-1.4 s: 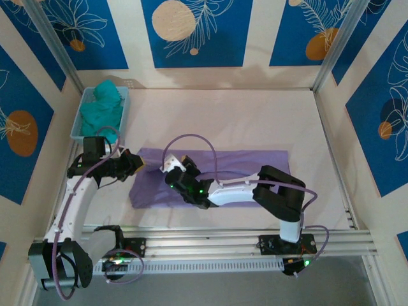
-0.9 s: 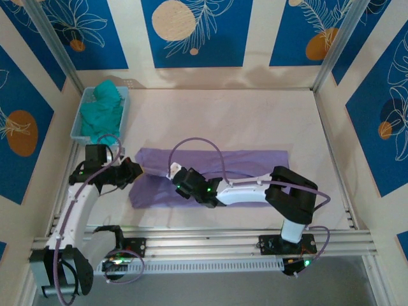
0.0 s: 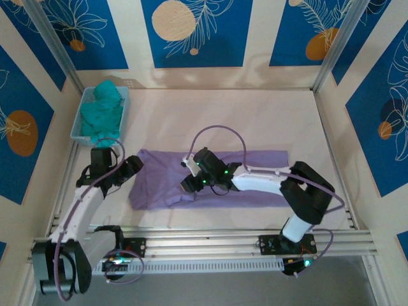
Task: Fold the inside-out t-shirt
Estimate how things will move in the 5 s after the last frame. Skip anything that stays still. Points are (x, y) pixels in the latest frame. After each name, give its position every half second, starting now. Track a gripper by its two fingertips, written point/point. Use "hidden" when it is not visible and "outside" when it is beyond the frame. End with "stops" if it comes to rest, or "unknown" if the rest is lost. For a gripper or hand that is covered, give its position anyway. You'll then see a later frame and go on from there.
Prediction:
purple t-shirt: (210, 179) (210, 179) (209, 179) (208, 178) (176, 172) (149, 166) (163, 168) (167, 170) stops
robot's left gripper: (129, 173)/(140, 164) (135, 176)/(153, 170) (155, 177)/(163, 175) (152, 172)/(152, 172) (134, 151)/(134, 151) (104, 134)/(104, 134) (175, 151)/(183, 154) (164, 155)/(180, 158) (165, 177)/(175, 176) (174, 175)/(174, 175) (188, 172)/(188, 172)
robot's right gripper: (183, 184)/(188, 178) (185, 188)/(190, 185) (189, 186)/(194, 184) (192, 181)/(200, 178) (218, 163)/(227, 161) (228, 162)/(237, 161) (233, 162)/(243, 161) (221, 164)/(232, 163) (184, 156)/(192, 155) (184, 152)/(184, 152) (193, 143)/(193, 143)

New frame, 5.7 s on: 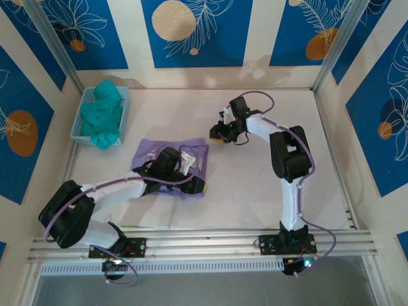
purple t-shirt: (168, 168) (168, 168) (169, 170) (169, 171) (173, 169) (192, 173) (200, 176) stops
robot's left gripper: (199, 184)/(206, 187) (159, 157)/(169, 154) (148, 169)/(159, 164) (145, 156)/(159, 151) (148, 149)/(160, 142) (165, 178)/(177, 173) (175, 176)/(185, 175) (167, 184)/(173, 182) (166, 181)/(172, 180) (168, 144)/(180, 141) (177, 142)/(187, 139)
robot's right gripper: (210, 137)/(214, 139) (193, 167)/(197, 167) (194, 190)/(197, 190) (199, 186)/(204, 185) (195, 190)/(200, 190) (226, 157)/(231, 158) (211, 161)/(218, 160) (217, 174)/(222, 175) (222, 163)/(230, 162) (230, 144)/(242, 149) (223, 146)/(233, 150)

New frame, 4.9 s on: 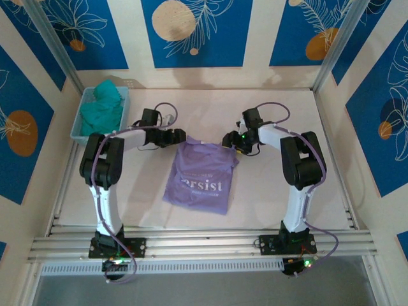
robot's left gripper: (177, 142)/(187, 139) (171, 137)/(183, 136) (170, 139)/(182, 138) (170, 140)/(182, 139) (169, 147)/(179, 146) (178, 173)/(184, 173) (176, 176)/(176, 176) (173, 175)/(173, 175) (166, 176)/(174, 176) (171, 145)/(184, 145) (180, 141)/(192, 140)
robot's right gripper: (223, 146)/(233, 150) (228, 144)/(238, 145) (216, 153)/(221, 152) (221, 150)/(221, 150) (225, 147)/(226, 147) (225, 148)/(226, 148) (229, 148)/(230, 148) (232, 149)/(233, 149) (228, 145)/(233, 145) (233, 144)/(245, 146) (225, 147)/(234, 150)

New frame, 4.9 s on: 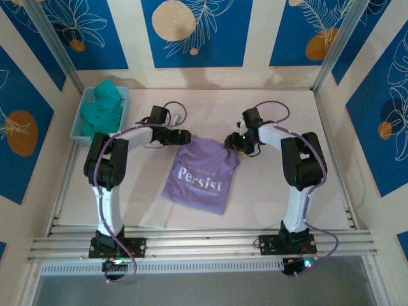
purple t-shirt: (201, 175) (201, 175) (200, 174) (201, 163) (204, 143) (206, 155) (208, 168) (207, 164) (208, 157) stops
robot's left gripper: (178, 141)/(190, 140) (185, 143)/(191, 142) (189, 144)/(189, 144) (181, 135)/(181, 135) (179, 101)/(179, 101) (177, 117)/(177, 117) (182, 164)/(182, 164) (177, 158)/(177, 158) (173, 149)/(179, 147) (171, 154)/(180, 152) (180, 161)/(182, 160)
robot's right gripper: (226, 147)/(236, 150) (224, 148)/(229, 150) (225, 146)/(226, 146) (227, 134)/(228, 134) (231, 98)/(232, 98) (230, 114)/(230, 114) (235, 156)/(235, 156) (231, 148)/(231, 148) (227, 144)/(233, 144) (230, 146)/(245, 149) (222, 153)/(232, 157)

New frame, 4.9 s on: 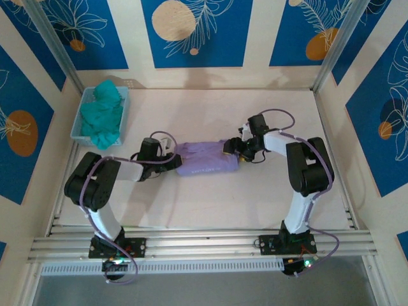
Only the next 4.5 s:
purple t-shirt: (208, 157) (211, 155) (261, 143) (292, 135) stops
robot's left gripper: (180, 161)/(183, 160) (177, 160)/(184, 158) (167, 154)/(177, 153) (165, 161)/(175, 159) (142, 151)/(162, 149) (117, 153)/(141, 152) (121, 151)/(143, 152) (121, 146)/(143, 147) stops
robot's right gripper: (224, 152)/(235, 157) (230, 151)/(231, 152) (293, 132)/(295, 132) (309, 125)/(320, 122) (270, 122)/(295, 120) (263, 161)/(286, 162) (264, 145)/(286, 147) (268, 138)/(290, 140) (261, 144)/(281, 145) (258, 141)/(279, 141)

